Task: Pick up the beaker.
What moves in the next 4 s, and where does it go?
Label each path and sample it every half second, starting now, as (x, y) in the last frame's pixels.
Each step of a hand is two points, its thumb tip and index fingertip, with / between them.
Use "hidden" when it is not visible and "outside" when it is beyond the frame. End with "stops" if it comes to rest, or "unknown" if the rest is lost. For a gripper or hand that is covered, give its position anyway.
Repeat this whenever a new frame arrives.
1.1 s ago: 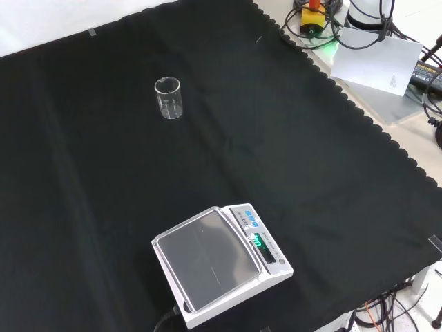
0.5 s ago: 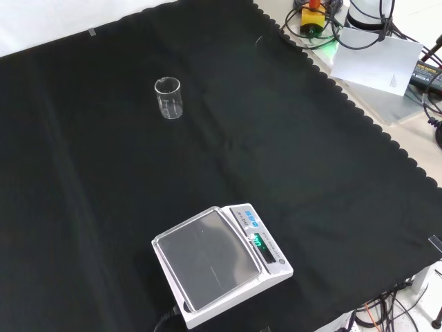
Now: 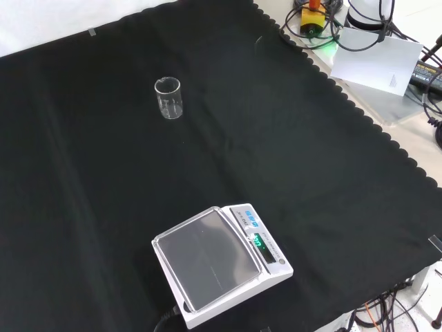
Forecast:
white five-fingered robot hand: outside outside (211, 53)/(147, 30) (202, 71)/(142, 51) (196, 91)/(140, 77) (188, 107)/(134, 93) (187, 113)/(136, 103) (191, 111)/(157, 104) (190, 109)/(159, 103)

